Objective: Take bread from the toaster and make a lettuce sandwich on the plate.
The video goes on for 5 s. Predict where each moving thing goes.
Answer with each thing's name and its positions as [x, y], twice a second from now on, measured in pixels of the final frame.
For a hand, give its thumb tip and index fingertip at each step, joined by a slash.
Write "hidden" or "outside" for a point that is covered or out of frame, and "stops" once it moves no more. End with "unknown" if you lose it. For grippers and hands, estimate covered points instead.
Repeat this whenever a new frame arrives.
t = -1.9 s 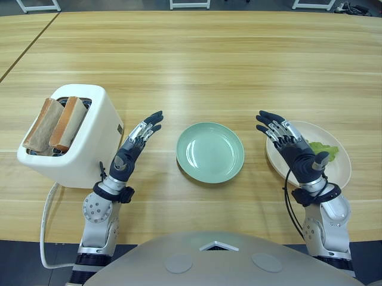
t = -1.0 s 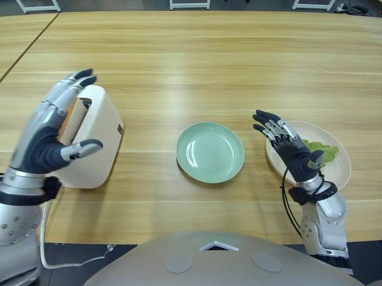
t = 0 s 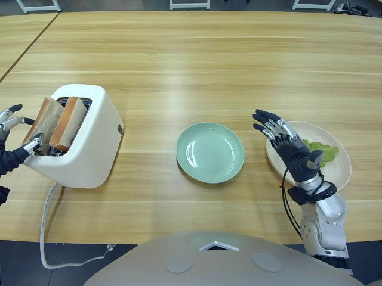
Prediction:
bread slice: [45, 126] [47, 126] [27, 96] [77, 100] [175, 126] [218, 141] [212, 150] [209, 153] stops
green lettuce leaf: [308, 154] [308, 154] [308, 154] [308, 154] [308, 154] [308, 154] [308, 154] [307, 155] [306, 156] [297, 148] [256, 137]
left robot hand: [42, 136]/[33, 122] [47, 137]/[38, 123] outside outside [210, 138]/[215, 127] [214, 143]/[220, 133] [214, 173]/[214, 133] [204, 179]/[205, 130] [186, 170]/[195, 124] [181, 166]/[192, 122] [179, 163]/[190, 119]
right robot hand: [322, 151]/[256, 110] [322, 153]/[257, 110] [323, 153]/[258, 110] [320, 146]/[256, 105] [314, 135]/[252, 97] [311, 130]/[250, 94] [307, 145]/[291, 111] [304, 150]/[305, 126] [303, 148]/[301, 137] [299, 139]/[296, 130] [264, 129]/[260, 122]

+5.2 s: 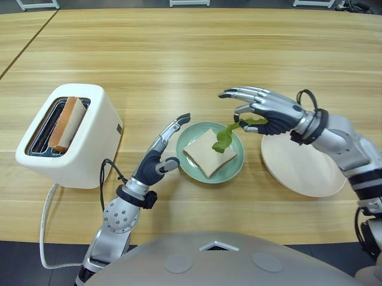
bread slice: [209, 153] [209, 153] [210, 156] [213, 168] stops
bread slice: [69, 124] [69, 124] [69, 124] [69, 124] [69, 124] [69, 124] [69, 124] [67, 108] [64, 83] [89, 73] [204, 119]
green lettuce leaf: [232, 133] [207, 140] [200, 135] [206, 159] [207, 156] stops
green plate: [210, 153] [210, 153] [211, 155] [214, 167] stops
left robot hand: [178, 161]/[190, 117] [179, 161]/[191, 118] [180, 161]/[192, 119] [179, 164]/[191, 120] [165, 161]/[173, 118] [108, 150]/[91, 115] [83, 143]/[59, 113] [74, 122]/[54, 96] [61, 91]/[47, 68] [79, 77]/[72, 57] [198, 125]/[201, 111]
right robot hand: [242, 125]/[236, 119] [213, 133]/[208, 127] [208, 133]/[201, 126] [214, 166]/[198, 148] [234, 161]/[207, 120] [264, 155]/[228, 107] [270, 157]/[233, 106] [265, 158]/[231, 108] [264, 156]/[232, 107] [264, 153]/[233, 104] [264, 145]/[234, 97]

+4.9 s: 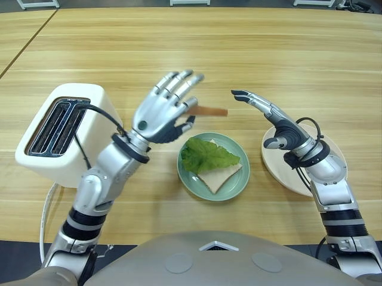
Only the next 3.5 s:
bread slice: [214, 167] [215, 164] [214, 155] [214, 155] [214, 155] [210, 147] [201, 128] [195, 116]
bread slice: [201, 111] [219, 150] [211, 151] [211, 153] [211, 153] [207, 145] [198, 126] [192, 114]
green lettuce leaf: [207, 156] [209, 154] [208, 148] [208, 148] [208, 148] [204, 141] [196, 123] [190, 112]
green plate: [214, 167] [214, 164] [214, 155] [214, 155] [214, 155] [210, 147] [201, 128] [195, 117]
left robot hand: [193, 117]/[196, 103] [215, 159]/[221, 142] [209, 177]/[214, 155] [212, 193]/[210, 146] [191, 204]/[193, 169] [184, 208]/[188, 199] [190, 178]/[190, 163] [193, 161]/[192, 141]
right robot hand: [264, 145]/[235, 97] [261, 145]/[233, 98] [255, 149]/[227, 102] [257, 164]/[226, 120] [260, 200]/[236, 171] [247, 210]/[239, 200] [225, 175]/[220, 164] [211, 153]/[209, 142]

